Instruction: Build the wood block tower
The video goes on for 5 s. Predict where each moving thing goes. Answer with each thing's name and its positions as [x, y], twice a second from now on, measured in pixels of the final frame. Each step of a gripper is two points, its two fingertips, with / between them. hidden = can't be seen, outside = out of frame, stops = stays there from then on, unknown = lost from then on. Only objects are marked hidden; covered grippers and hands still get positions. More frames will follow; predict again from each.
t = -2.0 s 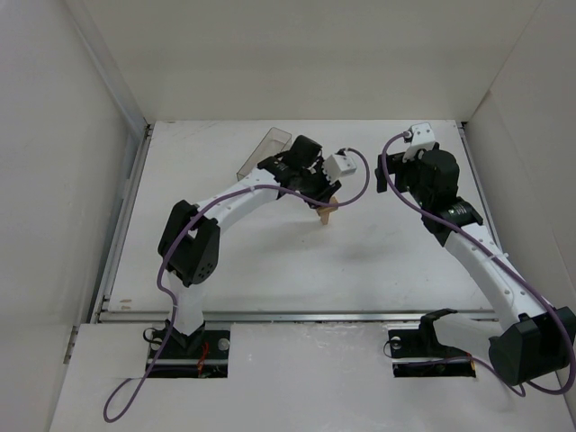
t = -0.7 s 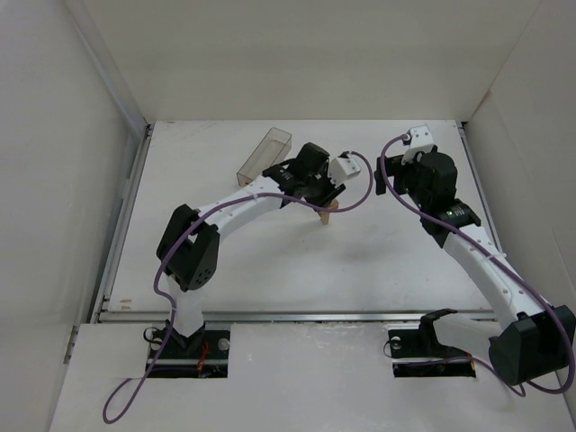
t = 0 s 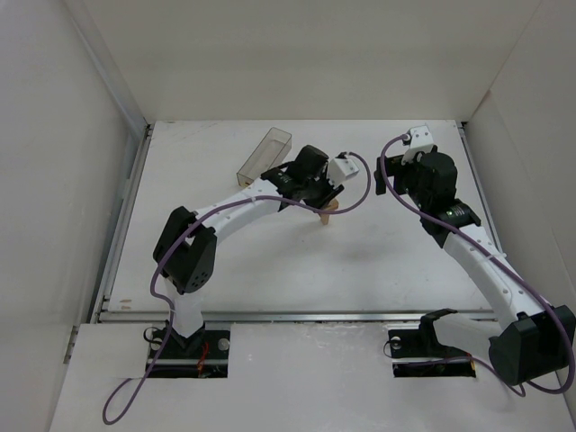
robot's left gripper: [322, 196]/[327, 204] [325, 197]/[330, 204] [321, 195]/[327, 202] [304, 170]/[312, 177] [273, 155]/[281, 162] [266, 156]/[275, 162] [264, 153]/[272, 159] stops
robot's right gripper: [376, 171]/[408, 164] [376, 171]/[408, 164] [376, 171]/[408, 164] [364, 214]/[387, 210] [335, 242]/[355, 231] [322, 245]/[341, 236] [320, 239]/[337, 232] [319, 229]/[334, 224] [317, 226]/[329, 222] [317, 226]/[326, 222] [315, 227]/[323, 223]

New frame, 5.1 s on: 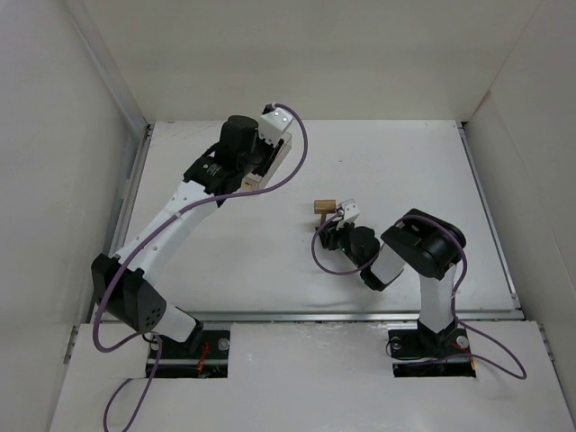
pale wooden block: hidden hidden [310, 173] [322, 188] [327, 196] [328, 198] [328, 200] stops
robot's left gripper: [261, 150]/[270, 156] [262, 150]/[270, 156] [298, 160]/[302, 169] [323, 186]/[323, 195] [325, 188]/[326, 197] [328, 191]/[330, 199] [325, 197]/[327, 206] stops
robot's right gripper: [315, 227]/[323, 223] [314, 229]/[331, 221] [326, 226]/[351, 216] [366, 211]/[394, 210] [372, 206]/[403, 206] [376, 208]/[407, 209] stops

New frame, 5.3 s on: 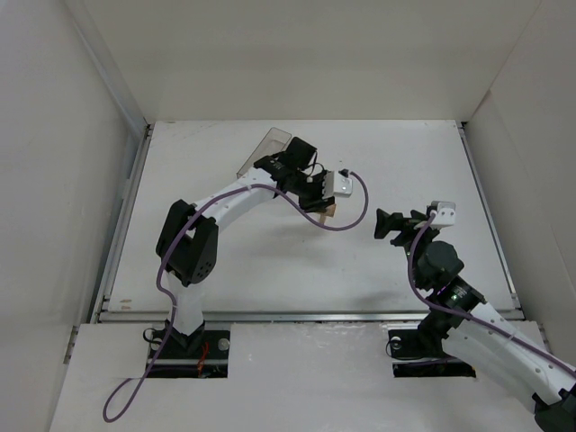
pale wooden block: [330, 205] [328, 203] [329, 191] [312, 169] hidden hidden hidden hidden [277, 200] [301, 202] [331, 205]
robot's left gripper: [327, 201]/[326, 210] [324, 199]/[324, 208] [325, 196]/[325, 205] [307, 161]/[312, 169] [257, 162]/[265, 168] [242, 184]/[251, 190] [244, 189]/[252, 194] [243, 187]/[252, 192] [254, 190]/[262, 196] [304, 185]/[307, 195] [328, 200]/[326, 209]
robot's right gripper: [378, 208]/[410, 209] [377, 208]/[409, 209] [373, 210]/[405, 209] [354, 215]/[386, 208] [365, 171]/[403, 166] [339, 209]/[367, 212] [319, 248]/[342, 253] [343, 247]/[371, 251] [350, 244]/[380, 250] [372, 235]/[400, 245] [381, 234]/[410, 244]

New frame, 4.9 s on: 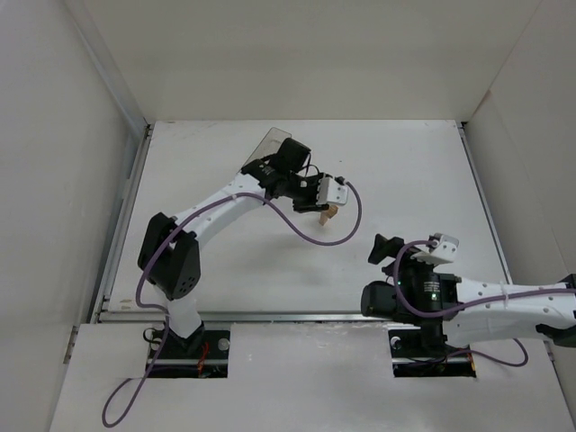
pale wooden block: [331, 205] [329, 207] [325, 205] [319, 198] [292, 199] [265, 203] [259, 215] stops
robot's left gripper: [324, 199]/[323, 209] [329, 198]/[325, 207] [323, 204]/[319, 212] [320, 194]/[317, 204] [297, 196]/[298, 207] [266, 199]/[269, 211] [256, 213]/[260, 225] [257, 215]/[261, 226] [256, 216]/[260, 226] [254, 219]/[259, 229] [251, 213]/[257, 222]
robot's right gripper: [379, 234]/[408, 244] [380, 235]/[409, 244] [376, 232]/[408, 241] [378, 230]/[408, 222] [368, 223]/[399, 209] [321, 170]/[361, 154] [315, 131]/[351, 128] [325, 162]/[359, 167] [321, 199]/[352, 210] [312, 231]/[339, 240] [313, 234]/[331, 238]

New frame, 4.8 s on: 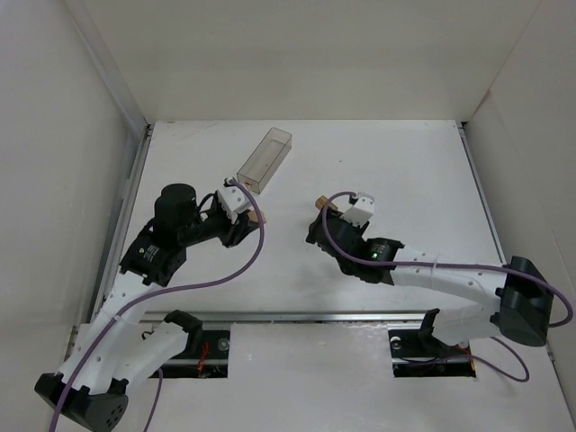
pale wooden block: [256, 217] [255, 217] [253, 217] [257, 214] [259, 212] [259, 209] [259, 207] stops
robot's left gripper: [253, 213]/[259, 223] [250, 214]/[257, 223] [248, 215]/[255, 223] [254, 212]/[260, 220] [256, 209]/[262, 217] [255, 206]/[262, 215] [256, 204]/[262, 212] stops
robot's right gripper: [311, 225]/[335, 233] [309, 235]/[333, 240] [292, 225]/[322, 233] [308, 216]/[337, 229] [309, 202]/[335, 218] [312, 199]/[337, 215] [318, 202]/[338, 214] [320, 204]/[338, 214] [320, 205]/[339, 211] stops

